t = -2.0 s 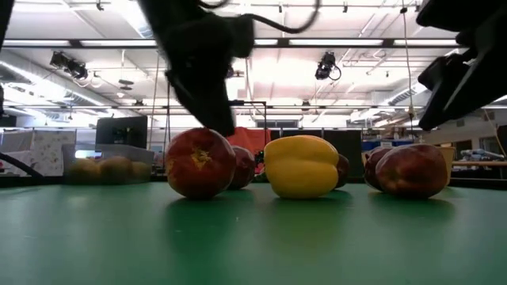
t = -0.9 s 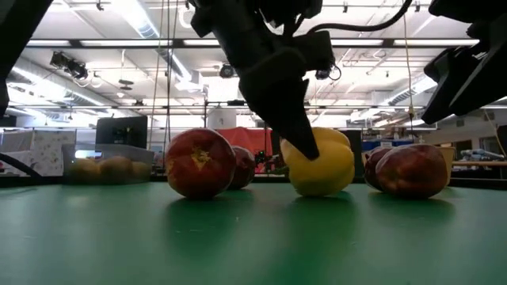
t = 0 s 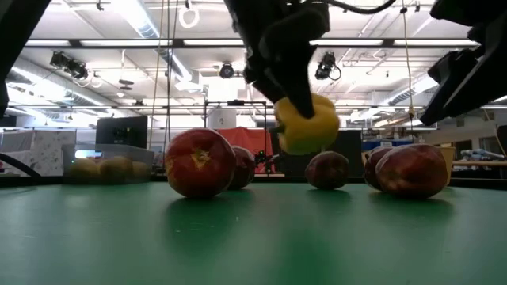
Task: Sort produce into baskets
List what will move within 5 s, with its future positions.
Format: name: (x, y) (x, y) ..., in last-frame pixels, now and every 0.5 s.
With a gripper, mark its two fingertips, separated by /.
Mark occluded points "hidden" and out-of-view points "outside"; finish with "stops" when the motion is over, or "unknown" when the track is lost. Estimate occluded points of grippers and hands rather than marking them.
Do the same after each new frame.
yellow bell pepper: (307, 124) (244, 95) (128, 74) hidden hidden hidden hidden hidden hidden hidden hidden
dark red apple: (234, 168) (234, 168) (234, 168) (234, 168) (234, 168) (234, 168) (234, 168) (234, 168) (234, 168) (249, 168) (283, 168)
robot's left gripper: (294, 117)/(310, 115) (236, 91)/(244, 87) (132, 67)/(124, 64) outside outside outside outside outside (96, 76)/(93, 81) (125, 123)/(119, 136) (147, 148)/(150, 160)
robot's right gripper: (446, 114)/(424, 123) (443, 121)/(425, 130) (436, 121)/(417, 128) (406, 126)/(395, 130) (391, 127)/(384, 130) (372, 122)/(370, 127) (350, 110)/(353, 119) (296, 102)/(304, 110) (246, 138)/(250, 135) (240, 157)/(226, 148) (263, 179)/(248, 171)

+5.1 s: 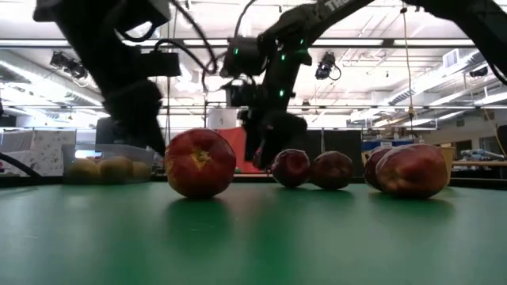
dark red apple: (291, 168) (284, 167) (283, 167) (287, 167) (311, 168) (311, 168) (311, 168) (312, 163) (330, 138) (365, 106) hidden
robot's left gripper: (157, 145)/(165, 156) (206, 143)/(219, 147) (200, 147)/(211, 158) (211, 142)/(223, 156) (210, 143)/(224, 156) (210, 144)/(225, 155) (211, 143)/(227, 154) (212, 142)/(230, 152) (203, 174)/(221, 190) (205, 175)/(224, 192) (216, 170)/(231, 190)
robot's right gripper: (260, 168)/(246, 160) (277, 112)/(284, 123) (276, 131)/(279, 139) (275, 158)/(277, 163) (282, 174)/(286, 175) (297, 144)/(292, 145) (312, 163)/(302, 162) (303, 167)/(299, 167) (322, 128)/(319, 129) (356, 104)/(363, 101) (382, 135)/(397, 127)

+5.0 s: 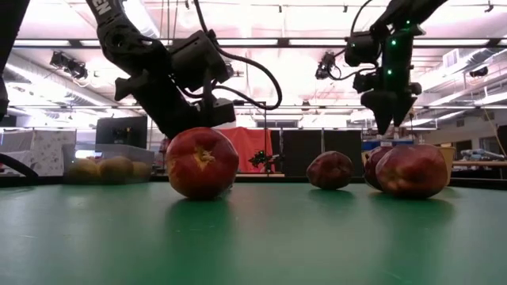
red and yellow apple: (203, 163) (201, 163) (200, 163) (216, 162) (271, 137) (345, 101) (369, 99) (373, 94) (375, 94) (385, 98) (402, 108)
robot's left gripper: (216, 170)/(231, 190) (229, 120)/(237, 121) (220, 124)/(196, 115) (224, 175)/(192, 191) (279, 133)/(277, 138) (352, 105)/(364, 102) (367, 90)/(382, 98) (371, 82)/(388, 90) (371, 83)/(388, 94) (336, 133)/(351, 139) (317, 153)/(327, 161)
robot's right gripper: (382, 135)/(397, 127) (362, 104)/(378, 107) (360, 84)/(372, 96) (346, 63)/(354, 87) (376, 106)/(383, 114) (430, 105)/(445, 99) (403, 43)/(419, 64) (375, 70)/(391, 80) (375, 79)/(388, 87) (382, 84)/(399, 86) (388, 101)/(410, 93)

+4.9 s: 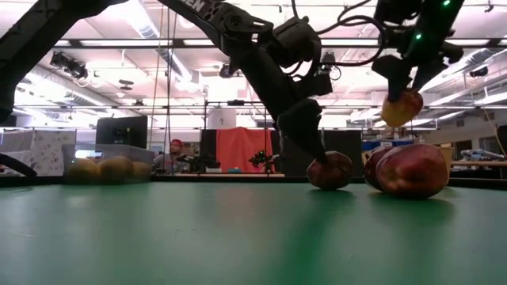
dark red apple: (330, 170) (334, 170) (338, 170) (345, 136) (355, 108) (362, 109) (386, 122) (394, 130) hidden hidden hidden
dark red apple: (389, 169) (389, 169) (389, 169) (389, 169) (389, 169) (389, 169) (389, 169) (389, 169) (389, 169) (389, 169) (378, 146)
robot's left gripper: (315, 154)/(325, 162) (322, 161)/(327, 172) (329, 169)/(334, 180) (325, 156)/(333, 164) (347, 107)/(355, 113) (340, 105)/(351, 111) (302, 113)/(314, 109) (263, 105)/(273, 93) (249, 104)/(262, 95) (239, 99)/(247, 80) (229, 104)/(236, 88)
robot's right gripper: (392, 100)/(413, 93) (379, 105)/(402, 101) (377, 105)/(397, 106) (361, 111)/(374, 127) (345, 98)/(357, 116) (352, 106)/(362, 118) (378, 122)/(399, 121) (378, 130)/(404, 127) (368, 130)/(387, 134) (385, 138)/(390, 145) (399, 193)/(400, 186)

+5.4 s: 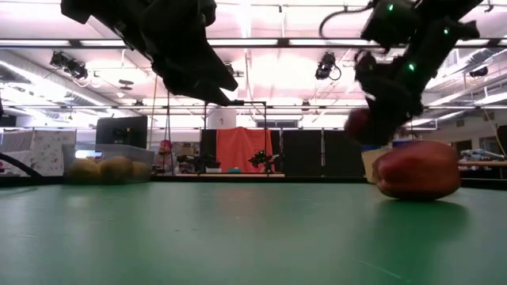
dark red apple: (368, 127) (377, 130) (385, 133) (395, 137) (400, 139) (400, 139) (400, 139) (400, 139) (400, 139) (397, 139) (395, 139)
elongated red apple: (417, 170) (417, 170) (416, 170) (416, 170) (416, 170) (414, 169) (389, 130) (369, 91) (379, 93) (386, 124) (388, 143)
robot's left gripper: (230, 103)/(237, 87) (234, 101)/(236, 84) (242, 89)/(244, 71) (239, 93)/(241, 76) (239, 91)/(244, 74) (243, 86)/(249, 65) (244, 79)/(255, 62) (226, 68)/(239, 59) (219, 64)/(229, 57) (214, 74)/(226, 67) (190, 71)/(201, 67)
robot's right gripper: (365, 146)/(375, 147) (371, 130)/(393, 131) (354, 124)/(380, 132) (358, 102)/(381, 114) (379, 93)/(385, 122) (426, 145)/(407, 160) (419, 178)/(408, 182) (349, 77)/(354, 94) (365, 103)/(382, 107) (372, 126)/(398, 127) (352, 98)/(371, 107)

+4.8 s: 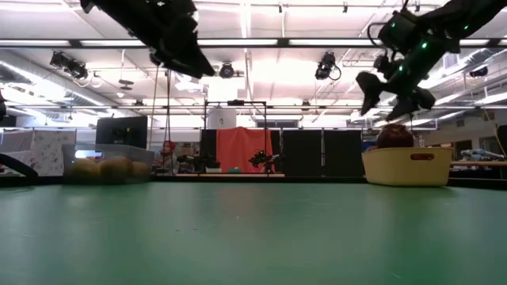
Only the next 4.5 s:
robot's left gripper: (204, 78)/(215, 75) (173, 63)/(179, 52) (156, 56)/(154, 42) (139, 55)/(137, 42) (135, 63)/(134, 56) (137, 70)/(136, 65) (137, 70)/(136, 65) (135, 79)/(132, 75) (135, 74)/(131, 69) (135, 73)/(131, 68)
robot's right gripper: (362, 116)/(387, 121) (334, 51)/(339, 68) (335, 22)/(335, 24) (371, 23)/(371, 23) (386, 37)/(385, 37) (390, 51)/(390, 51) (399, 44)/(398, 45) stops

